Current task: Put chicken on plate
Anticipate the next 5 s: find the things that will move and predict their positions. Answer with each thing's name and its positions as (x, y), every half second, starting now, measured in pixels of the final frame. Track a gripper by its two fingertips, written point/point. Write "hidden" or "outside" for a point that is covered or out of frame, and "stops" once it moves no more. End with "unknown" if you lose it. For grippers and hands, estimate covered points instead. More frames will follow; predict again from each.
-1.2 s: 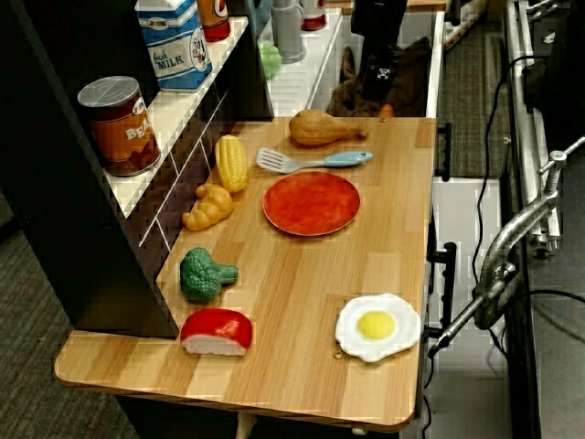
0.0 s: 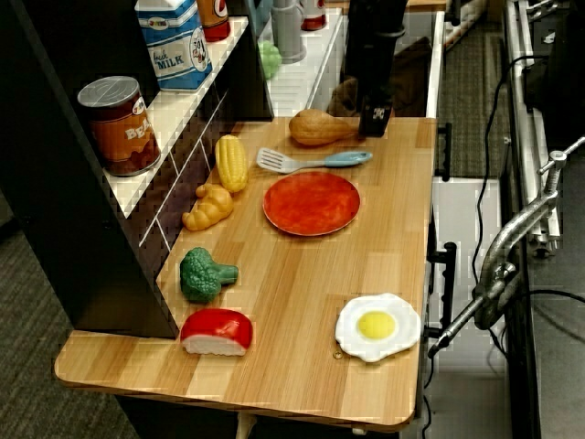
toy chicken drumstick: (322, 128) (322, 128) (322, 128) (322, 128) (322, 128) (322, 128) (324, 128) (328, 129) (333, 129) (311, 114) (301, 137)
black robot gripper: (371, 136)/(365, 112) (383, 129)/(377, 105) (378, 135)/(373, 111) (371, 143)/(365, 120) (365, 146)/(360, 123) (359, 149)/(354, 126) (357, 150)/(352, 129) (361, 149)/(356, 132) (366, 147)/(359, 135) (346, 131)/(343, 121) (338, 153)/(334, 143)

